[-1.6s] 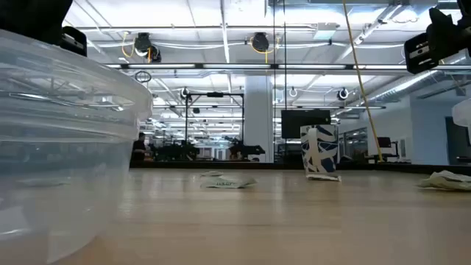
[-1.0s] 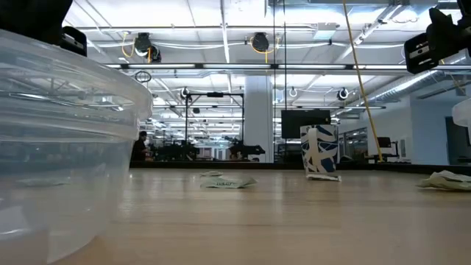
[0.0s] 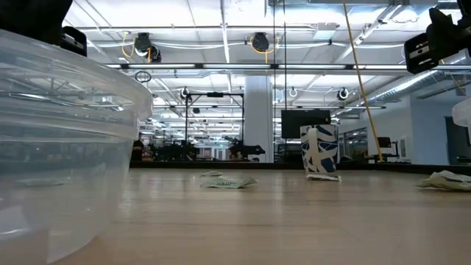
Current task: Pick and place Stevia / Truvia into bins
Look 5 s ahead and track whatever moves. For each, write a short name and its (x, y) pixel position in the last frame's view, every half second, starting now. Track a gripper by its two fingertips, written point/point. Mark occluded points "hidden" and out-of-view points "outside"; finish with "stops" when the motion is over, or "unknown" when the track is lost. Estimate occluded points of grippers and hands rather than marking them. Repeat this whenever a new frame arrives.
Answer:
robot's left gripper: outside outside outside outside outside outside outside outside outside (74, 4)/(70, 0) (114, 64)/(114, 62)
robot's right gripper: outside/(434, 32) outside/(434, 32) outside/(434, 32) outside/(434, 32) outside/(434, 32) outside/(434, 32) outside/(434, 32) outside/(434, 31) outside/(433, 16) outside/(433, 16) (431, 1)/(404, 18)

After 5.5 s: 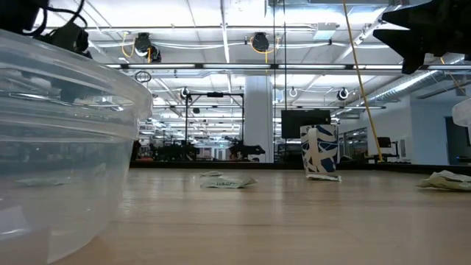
pale green sweetener packet: (99, 172) (99, 172) (99, 172) (99, 172) (99, 172) (99, 172) (114, 148) (138, 108) (135, 44) (91, 20) (42, 42)
robot's left gripper: (122, 90)/(123, 89) (126, 106)/(131, 102) (121, 135)/(126, 132) (110, 159)/(116, 158) (110, 170)/(117, 170) (118, 160)/(125, 157) (111, 174)/(117, 173) (124, 166)/(125, 165) (140, 29)/(139, 28) (103, 14)/(101, 13) (34, 28)/(31, 26)
robot's right gripper: (382, 32)/(374, 45) (355, 9)/(352, 19) (368, 108)/(368, 113) (376, 154)/(377, 158) (376, 150)/(376, 155) (375, 150)/(376, 155) (375, 149)/(376, 155) (375, 150)/(376, 155) (374, 149)/(375, 154) (349, 118)/(347, 125) (334, 90)/(331, 100)

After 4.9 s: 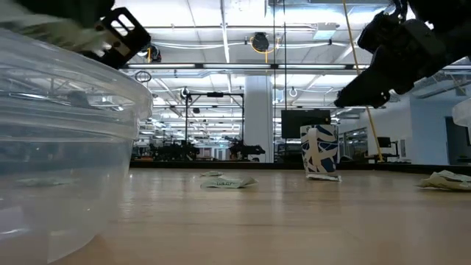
clear plastic tub: (52, 144) (52, 144) (59, 146) stops
pale green sweetener packet: (48, 31) (18, 85) (40, 211) (46, 212) stops
robot's left gripper: (70, 33)/(65, 29) (53, 77)/(48, 75) (71, 111)/(30, 95) outside outside (206, 43)/(204, 39) (213, 57)/(212, 54) (214, 60)/(214, 58) (210, 65)/(210, 62) (202, 73)/(202, 71) (202, 72)/(203, 69)
robot's right gripper: (337, 95)/(333, 104) (328, 74)/(324, 84) (326, 68)/(322, 78) (331, 59)/(324, 71) (328, 8)/(320, 22) (390, 136)/(396, 136) (430, 182)/(445, 180) (430, 181)/(443, 180) (420, 180)/(421, 180) (397, 172)/(398, 173) (440, 173)/(443, 173)

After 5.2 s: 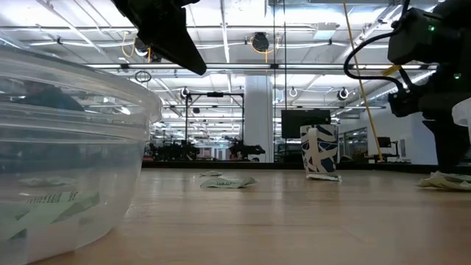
pale green sweetener packet: (448, 177) (449, 178) (440, 177) (396, 120) (349, 37) hidden hidden hidden hidden hidden hidden
robot's left gripper: (202, 72)/(203, 69) (202, 72)/(203, 69) (205, 70)/(205, 67) (205, 70)/(205, 67) (203, 69)/(203, 66) (203, 69)/(203, 66) (202, 70)/(202, 67) (200, 72)/(201, 69) (200, 72)/(201, 69) (195, 65)/(195, 63) (152, 54)/(152, 51)
robot's right gripper: (445, 174)/(448, 174) (449, 178)/(452, 177) (457, 195)/(461, 194) (391, 161)/(391, 161) outside outside outside outside outside outside (328, 61)/(326, 62)

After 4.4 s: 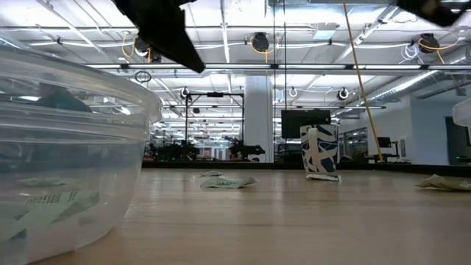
robot's left gripper: (200, 69)/(201, 67) (151, 54)/(151, 52) (157, 78)/(158, 76) (174, 92)/(175, 90) (196, 117)/(197, 116) (209, 148)/(211, 148) (210, 165)/(211, 166) (210, 166)/(211, 167) (211, 166)/(212, 167) (210, 181)/(212, 183) (212, 179)/(214, 180)
robot's right gripper: outside (332, 30)/(330, 33) (321, 124)/(322, 124) (311, 130)/(311, 130) (319, 154)/(319, 152) (309, 149)/(310, 148) (306, 145)/(306, 144) (301, 141)/(300, 141) stops

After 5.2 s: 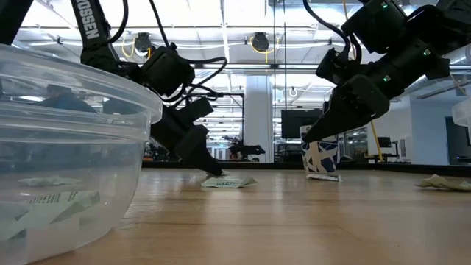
clear plastic tub: (62, 149) (62, 149) (62, 149) (62, 149) (54, 150) (44, 151) stops
pale green sweetener packet: (46, 212) (46, 212) (46, 212) (46, 212) (36, 213) (25, 215) stops
pale green sweetener packet: (217, 174) (200, 48) (131, 66) (61, 85) (30, 135) (27, 194) stops
robot's left gripper: (213, 178)/(213, 178) (197, 44)/(197, 44) outside outside outside outside outside outside outside outside outside
robot's right gripper: (301, 141)/(301, 142) (303, 143)/(302, 144) (304, 145)/(304, 145) (299, 139)/(300, 141) (297, 136)/(297, 138) (295, 133)/(295, 134) (288, 122)/(289, 125) (288, 123)/(289, 125) (288, 123)/(289, 125) (289, 123)/(289, 125) (282, 109)/(282, 112)

